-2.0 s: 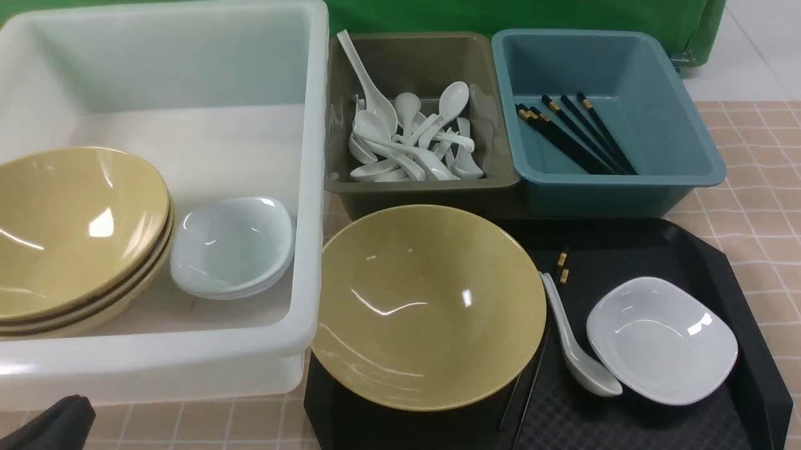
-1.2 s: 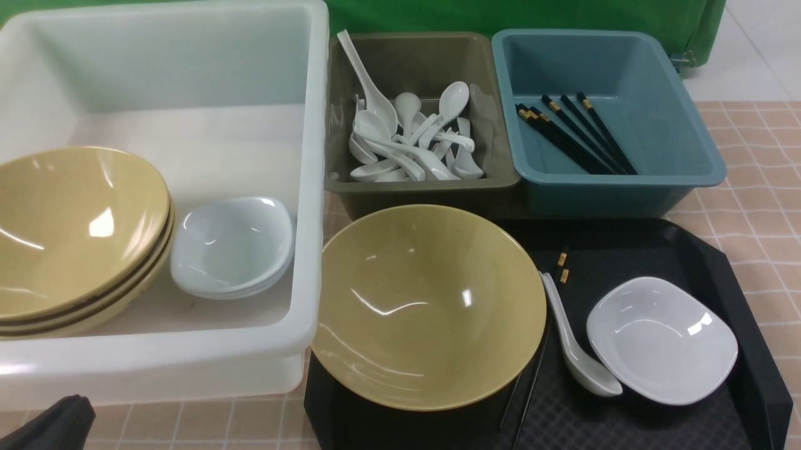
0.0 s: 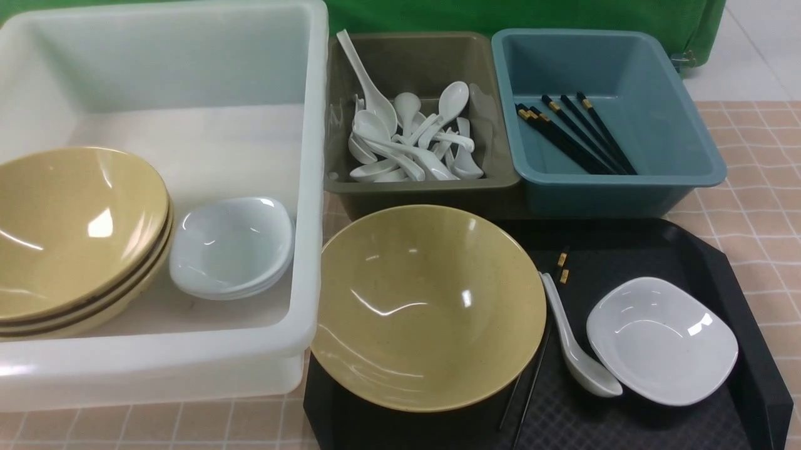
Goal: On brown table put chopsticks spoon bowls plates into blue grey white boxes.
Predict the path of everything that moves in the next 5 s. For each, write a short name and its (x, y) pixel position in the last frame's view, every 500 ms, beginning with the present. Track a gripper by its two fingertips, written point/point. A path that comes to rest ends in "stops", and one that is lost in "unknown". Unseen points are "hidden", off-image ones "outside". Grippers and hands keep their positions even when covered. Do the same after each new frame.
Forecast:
large yellow bowl: (428, 307) (428, 307) (428, 307) (428, 307) (466, 322) (481, 328) (484, 328) (465, 269) (341, 132) (71, 168) (62, 204)
robot's left gripper: outside outside (149, 162)/(150, 162) (451, 258)/(451, 258) (526, 341)/(526, 341) (509, 262)/(520, 270) (389, 253)/(432, 283) (423, 253)/(428, 256) outside outside outside
robot's right gripper: outside outside (792, 388)/(796, 386) (701, 403)/(704, 400) (701, 402)/(704, 399) stops

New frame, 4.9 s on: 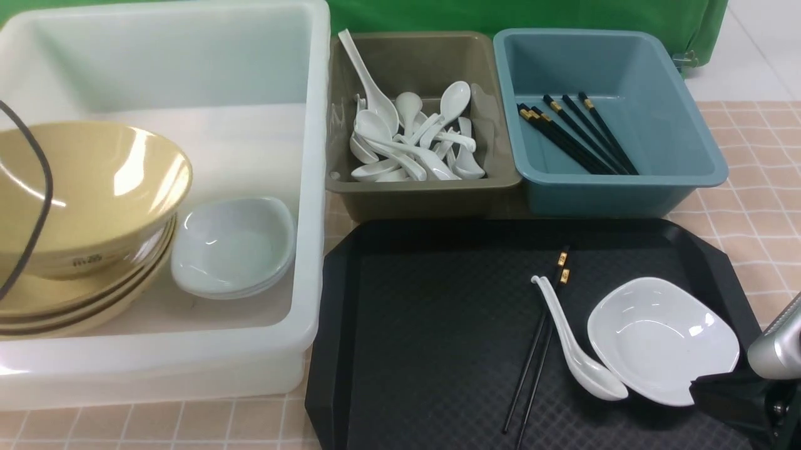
large yellow bowl: (65, 200) (48, 222) stops
white soup spoon: (581, 347) (581, 347) (581, 347) (567, 344) (532, 302) (460, 214) (377, 148) (364, 149) stops
small white dish: (662, 340) (662, 340) (662, 340) (662, 340) (662, 340) (662, 340) (662, 340) (662, 340) (653, 347) (640, 347) (626, 347)
robot's left gripper: outside outside outside (11, 329)/(11, 329) (7, 325)/(7, 325) (11, 314)/(11, 314) stops
robot's right gripper: (697, 399)/(701, 394) (697, 393)/(702, 388) (647, 380)/(669, 364) (565, 386)/(584, 363) (568, 385)/(571, 381) (472, 137)/(476, 134) (432, 125)/(457, 108) (650, 261)/(653, 259) (598, 340)/(601, 340) (635, 286)/(670, 269) (637, 327)/(660, 315)

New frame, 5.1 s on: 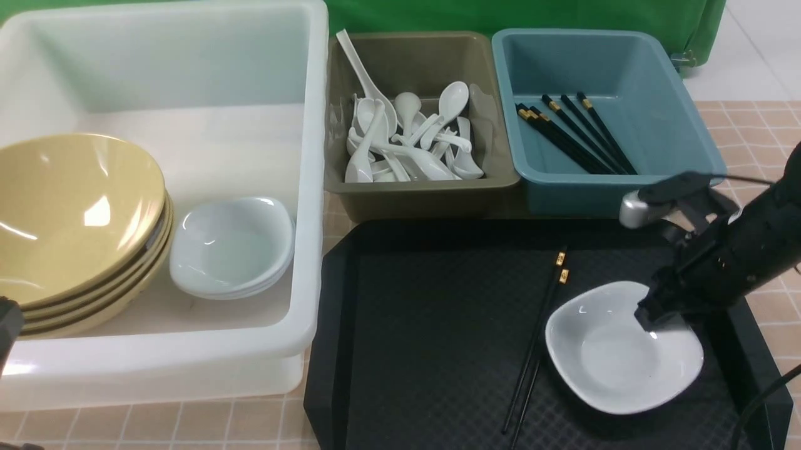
small white dish: (623, 347) (477, 141) (237, 160) (234, 227) (233, 241) stops
black chopstick with gold band: (536, 337) (536, 337) (536, 337) (536, 337) (536, 337) (536, 337) (534, 339) (523, 346) (513, 352) stops
robot's right gripper: (641, 324)/(655, 317) (526, 119)/(531, 117) (279, 131)/(285, 128) (254, 173)/(281, 155) (291, 51)/(320, 29) (564, 268)/(574, 263) (520, 328)/(567, 317) (486, 342)/(516, 318) (514, 361)/(522, 352) (507, 362)/(526, 339) (476, 347)/(498, 324)

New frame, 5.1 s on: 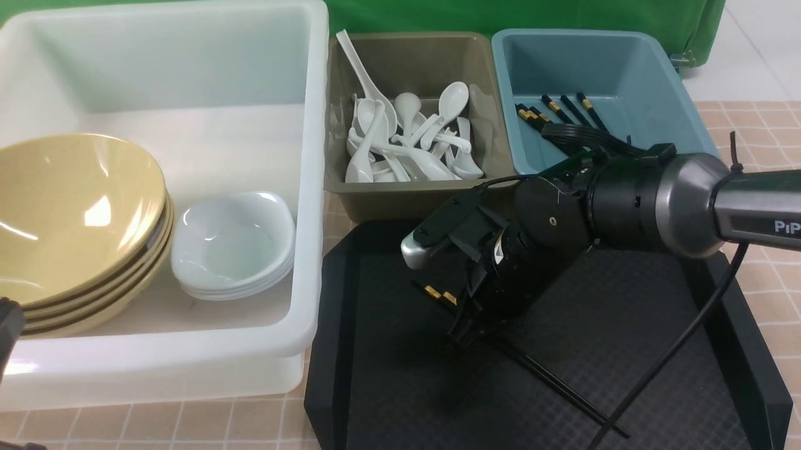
black chopstick with gold band: (511, 352) (524, 347) (532, 290) (537, 229) (545, 185) (552, 141) (553, 132) stops
black chopstick with gold band: (531, 361) (546, 356) (552, 298) (554, 238) (558, 195) (562, 152) (563, 144) stops
robot's left gripper: (10, 309)/(10, 309) (10, 309)/(10, 309) (10, 309)/(10, 309) (10, 309)/(10, 309) (10, 309)/(10, 309) (7, 309)/(7, 309) (7, 309)/(7, 309) (7, 309)/(7, 309) (7, 311)/(7, 311) (7, 311)/(8, 311) outside
robot's right gripper: (476, 339)/(487, 327) (485, 304)/(494, 294) (487, 303)/(496, 292) outside (575, 72)/(595, 68) outside outside outside outside stops

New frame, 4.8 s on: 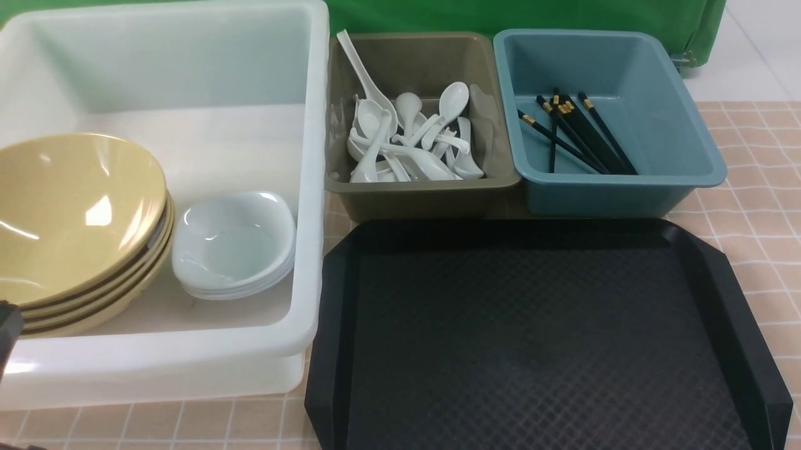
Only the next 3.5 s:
robot's left gripper: (9, 312)/(9, 313) (10, 368)/(10, 368) (75, 404)/(76, 404) stops

